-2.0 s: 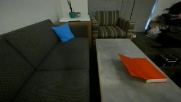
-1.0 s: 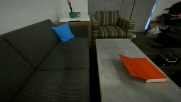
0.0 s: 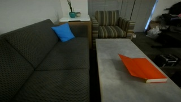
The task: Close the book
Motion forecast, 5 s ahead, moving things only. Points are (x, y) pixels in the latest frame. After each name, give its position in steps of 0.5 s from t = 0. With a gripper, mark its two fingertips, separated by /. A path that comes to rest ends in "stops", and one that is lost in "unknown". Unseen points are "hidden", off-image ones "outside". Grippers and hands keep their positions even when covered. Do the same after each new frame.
gripper: outside outside outside (172, 18)/(153, 19) (171, 19)/(152, 19) (167, 22)/(149, 22) (151, 30)/(136, 31) (140, 35)/(127, 35) (138, 37)/(125, 37) (137, 40)/(125, 40) (132, 51)/(120, 52)

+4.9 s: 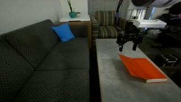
orange book with yellow spine: (144, 69) (144, 69) (144, 69) (144, 69) (144, 69) (144, 69) (145, 69) (149, 69) (150, 69) (151, 69) (151, 70)
gripper: (133, 50)/(121, 51) (129, 57)/(118, 58) (127, 62)/(117, 64) (123, 68)/(118, 69) (122, 69)/(122, 69) (125, 69)/(125, 69) (127, 68)/(127, 68) (130, 61)/(130, 61) (139, 54)/(139, 54) (154, 65)/(154, 65) (173, 81)/(172, 81)

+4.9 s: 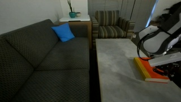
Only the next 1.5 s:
gripper: (171, 79)/(171, 79) (163, 75)/(162, 75) (150, 53)/(150, 53) (156, 41)/(147, 42)

